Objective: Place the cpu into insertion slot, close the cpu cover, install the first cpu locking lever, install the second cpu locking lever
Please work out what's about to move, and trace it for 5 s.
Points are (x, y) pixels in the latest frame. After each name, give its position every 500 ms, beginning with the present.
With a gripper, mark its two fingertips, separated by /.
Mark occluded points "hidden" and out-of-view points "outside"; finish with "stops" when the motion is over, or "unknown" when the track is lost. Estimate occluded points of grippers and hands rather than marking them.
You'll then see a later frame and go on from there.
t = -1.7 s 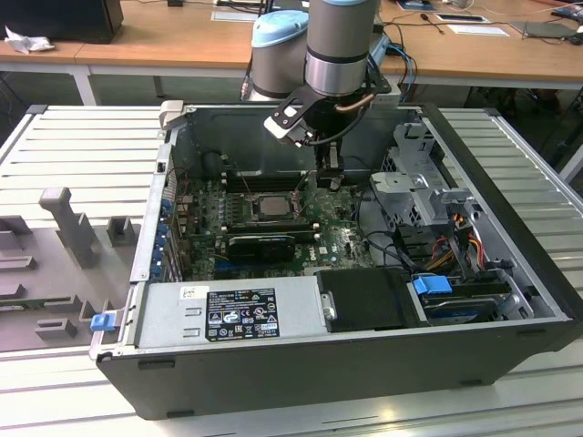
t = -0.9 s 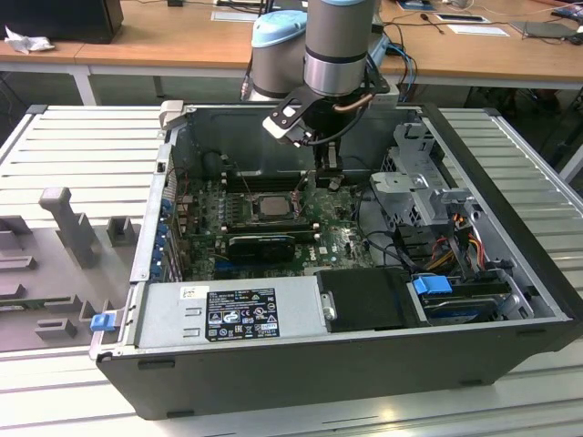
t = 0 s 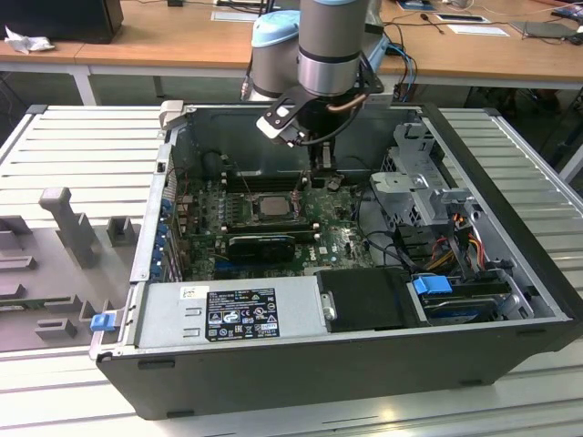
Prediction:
metal CPU socket cover: (299, 189) (298, 189) (296, 189) (295, 189) (294, 189) (290, 193) (283, 199) (277, 205) stops
gripper: (317, 188)/(317, 187) (315, 188)/(315, 188) (313, 188)/(313, 188) (311, 188)/(311, 188) (307, 188)/(307, 188) (301, 188)/(301, 188) (297, 190)/(297, 190) (294, 191)/(294, 191) (288, 195)/(288, 195) (280, 197)/(280, 196) (277, 197)/(277, 196)

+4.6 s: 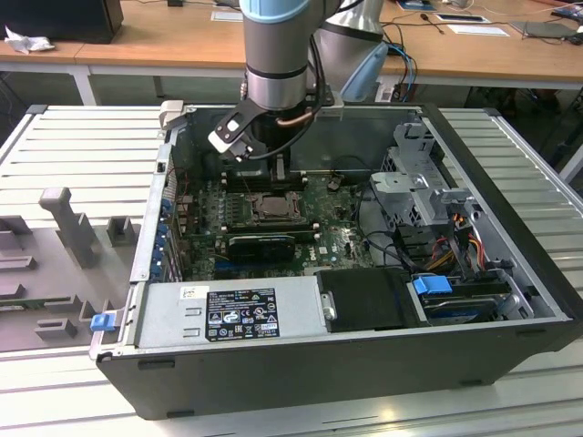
gripper: (278, 197)/(278, 196) (277, 196)/(277, 196) (277, 195)/(277, 195) (277, 193)/(277, 193) (277, 190)/(277, 190) (277, 188)/(277, 188) stops

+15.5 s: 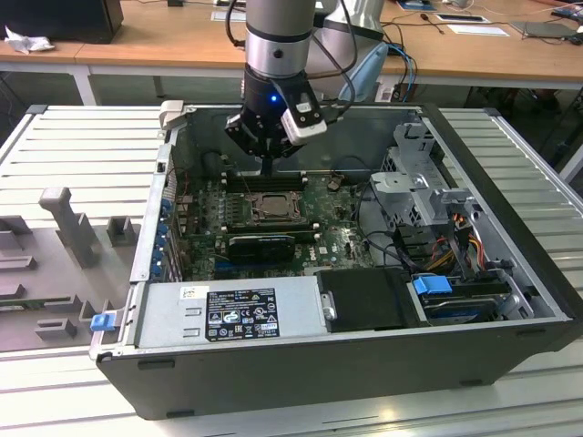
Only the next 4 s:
gripper: (267, 175)/(266, 175) (266, 175)/(266, 175) (266, 175)/(266, 175) (266, 175)/(266, 175) (261, 176)/(261, 176) (256, 176)/(256, 176) (257, 178)/(256, 178) (245, 179)/(244, 179) (235, 179)/(235, 179)

